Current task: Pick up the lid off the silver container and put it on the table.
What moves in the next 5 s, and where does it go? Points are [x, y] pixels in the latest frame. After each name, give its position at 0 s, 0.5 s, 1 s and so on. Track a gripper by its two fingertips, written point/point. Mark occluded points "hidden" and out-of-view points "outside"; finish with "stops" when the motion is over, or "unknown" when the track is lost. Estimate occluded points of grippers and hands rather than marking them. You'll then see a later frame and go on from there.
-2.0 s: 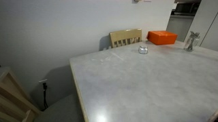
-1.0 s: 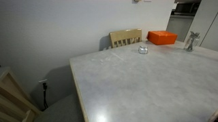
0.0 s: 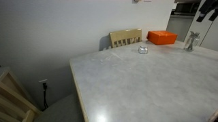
gripper: [210, 20]/[199, 21] [199, 22]/[189, 23] [190, 19]/[184, 20] [174, 20]/[170, 22] [161, 26]/[155, 29] [161, 36]/[151, 39] [160, 37]/[149, 39] [160, 38]/[148, 39] [151, 39]/[141, 39] [146, 37]/[139, 38] [146, 39]/[140, 40]

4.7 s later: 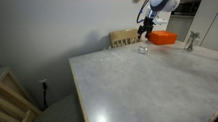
small round silver lid: [143, 47] [143, 47] [143, 47] [143, 47] [144, 47] [145, 47] [143, 46] [139, 44] [135, 42] [132, 46] [132, 51]
gripper: [146, 38]/[139, 39] [148, 41]/[141, 42] [149, 42]/[142, 44] [148, 47]/[141, 48] [148, 46]/[141, 48] [147, 46]/[142, 47] [149, 43]/[144, 44] [145, 37]/[140, 38] [138, 40]/[132, 41] [134, 45]/[127, 46] [137, 54]/[129, 55]

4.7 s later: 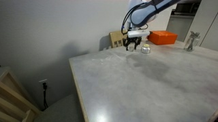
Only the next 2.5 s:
small round silver lid: [131, 49] [132, 52] [133, 54] stops
gripper: [135, 49]/[127, 50] [138, 55]/[130, 56] [138, 56]/[130, 56] [136, 56]/[129, 55] [137, 56]/[128, 55] [138, 51]/[128, 50]

